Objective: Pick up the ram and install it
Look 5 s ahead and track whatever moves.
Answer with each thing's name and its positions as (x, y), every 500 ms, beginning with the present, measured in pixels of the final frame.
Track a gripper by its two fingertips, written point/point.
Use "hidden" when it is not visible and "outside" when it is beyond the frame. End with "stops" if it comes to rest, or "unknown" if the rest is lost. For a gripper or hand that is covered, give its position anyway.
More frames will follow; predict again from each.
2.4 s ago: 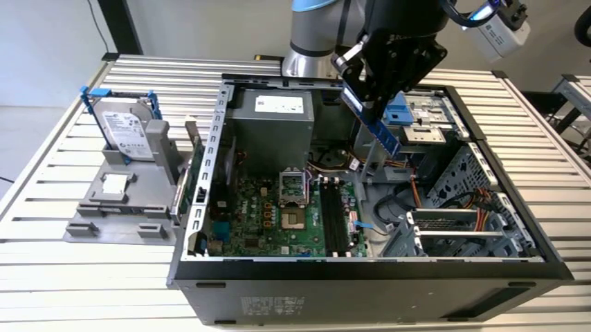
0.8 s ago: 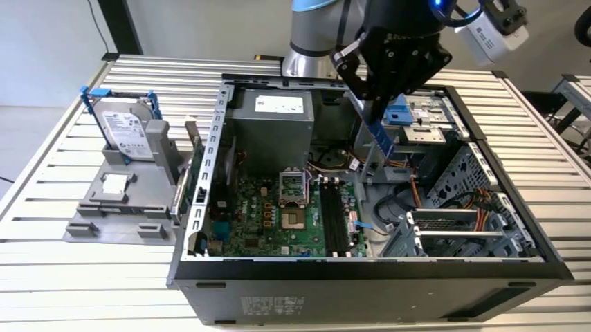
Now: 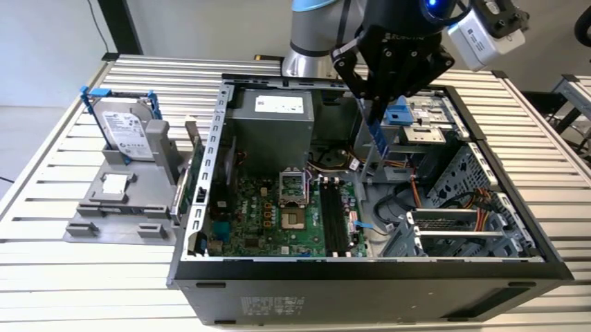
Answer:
blue RAM stick: (371, 122) (371, 123) (371, 123) (371, 124) (371, 125) (371, 125) (371, 126) (371, 128) (370, 131) (370, 133) (369, 136)
gripper: (372, 119)/(372, 119) (372, 119)/(372, 119) (372, 119)/(372, 119) (371, 121)/(371, 121) (371, 122)/(371, 122) (371, 122)/(371, 122) (371, 122)/(371, 122) (370, 124)/(370, 124) (370, 127)/(370, 127) (370, 130)/(370, 130) (370, 133)/(370, 133)

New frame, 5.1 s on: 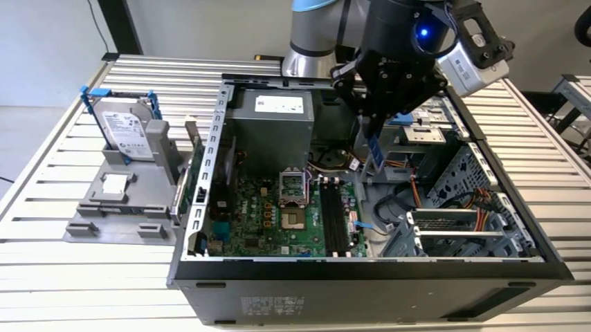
blue RAM stick: (369, 136) (369, 138) (369, 139) (369, 141) (368, 143) (368, 146) (367, 148) (366, 150) stops
gripper: (370, 133)/(370, 133) (370, 135)/(370, 135) (370, 136)/(370, 136) (369, 136)/(369, 136) (369, 138)/(369, 138) (368, 141)/(368, 141) (367, 143)/(367, 143) stops

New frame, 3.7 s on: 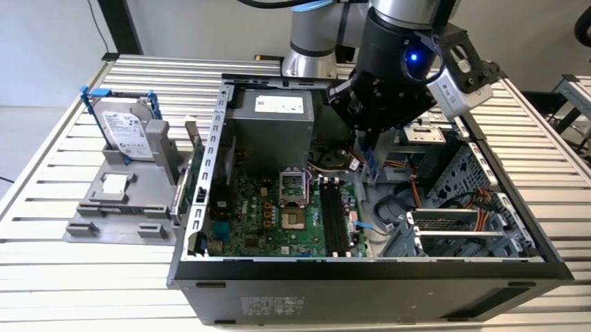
blue RAM stick: (366, 151) (365, 153) (365, 154) (364, 155) (364, 156) (364, 157) (364, 158) (364, 159) (364, 160) stops
gripper: (366, 146)/(366, 146) (366, 146)/(366, 146) (366, 147)/(366, 147) (365, 148)/(365, 148) (364, 150)/(364, 150) (364, 152)/(364, 152) (363, 154)/(363, 154) stops

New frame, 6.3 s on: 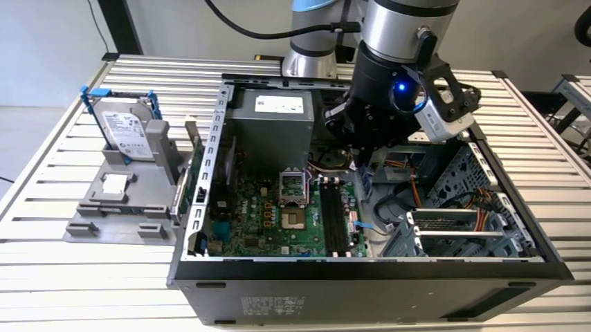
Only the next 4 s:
blue RAM stick: (361, 169) (360, 171) (359, 175) (357, 179) (355, 184) (354, 187) (353, 192) (352, 197) (350, 202)
gripper: (360, 162)/(360, 162) (359, 164)/(359, 164) (358, 168)/(358, 168) (356, 172)/(356, 172) (354, 176)/(354, 176) (353, 180)/(353, 180) (352, 185)/(352, 185) (351, 191)/(351, 191) (350, 195)/(350, 195)

